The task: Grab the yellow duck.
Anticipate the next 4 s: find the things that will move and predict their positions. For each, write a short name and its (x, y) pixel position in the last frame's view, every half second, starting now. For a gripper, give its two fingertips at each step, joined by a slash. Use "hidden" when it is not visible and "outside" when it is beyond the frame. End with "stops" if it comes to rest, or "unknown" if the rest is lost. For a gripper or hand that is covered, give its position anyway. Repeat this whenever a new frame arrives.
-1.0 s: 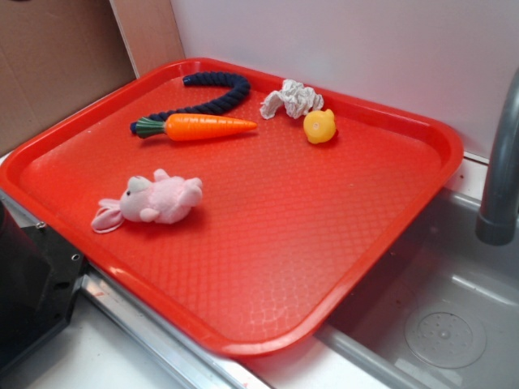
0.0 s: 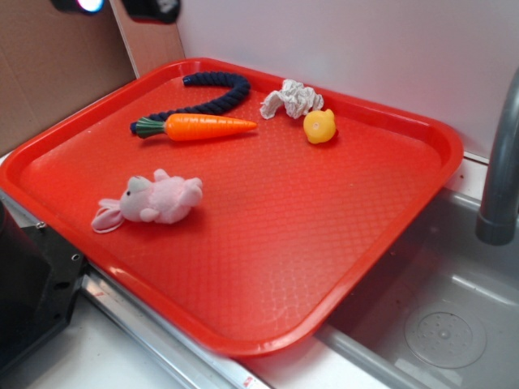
yellow rubber duck: (319, 126) (319, 126) (319, 126) (319, 126) (319, 126) (319, 125) (301, 108) (245, 70) (156, 46)
robot's right gripper: (104, 26)/(162, 31) (188, 65)/(254, 64) (242, 96)/(306, 97) (269, 113)/(331, 115) (287, 129)/(346, 134) (299, 136)/(344, 140) (291, 130)/(332, 135) (235, 82)/(276, 82) (152, 67)/(190, 67)

